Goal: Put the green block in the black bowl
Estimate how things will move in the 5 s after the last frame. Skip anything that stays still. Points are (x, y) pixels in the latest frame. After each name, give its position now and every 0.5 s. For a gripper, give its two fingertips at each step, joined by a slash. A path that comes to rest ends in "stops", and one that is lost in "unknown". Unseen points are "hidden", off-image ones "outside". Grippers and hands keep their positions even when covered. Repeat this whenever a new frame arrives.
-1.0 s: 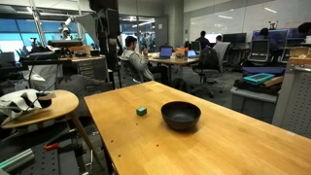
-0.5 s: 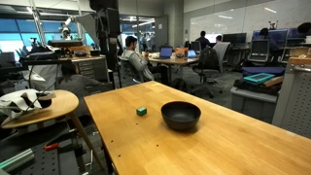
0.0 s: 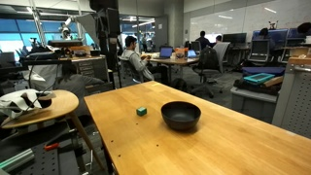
gripper: (113, 52)/(104, 52) (115, 54)/(106, 54) (125, 61)/(113, 61) (133, 71)/(120, 71) (140, 79)/(126, 78) (141, 87)/(128, 85) (143, 95)/(130, 92) (143, 102)/(131, 98) (144, 107)/(132, 103) (147, 110)/(135, 106) (147, 113)/(137, 109)

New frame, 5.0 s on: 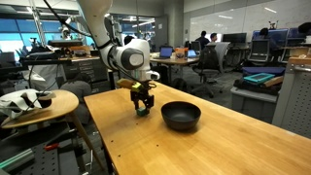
green block: (141, 111) (143, 112) (147, 105) (153, 99) (164, 94) (174, 92) (182, 102) (183, 107) (183, 111) (183, 114) (183, 115)
gripper: (147, 113)/(137, 109) (146, 113)/(141, 110) (149, 110)/(144, 107) (155, 98)/(149, 96) (167, 90)/(161, 89) (179, 92)/(173, 91) (187, 103)/(182, 100) (190, 115)/(186, 111) (189, 116)/(184, 110) (188, 111)/(182, 102) (188, 102)/(181, 94)

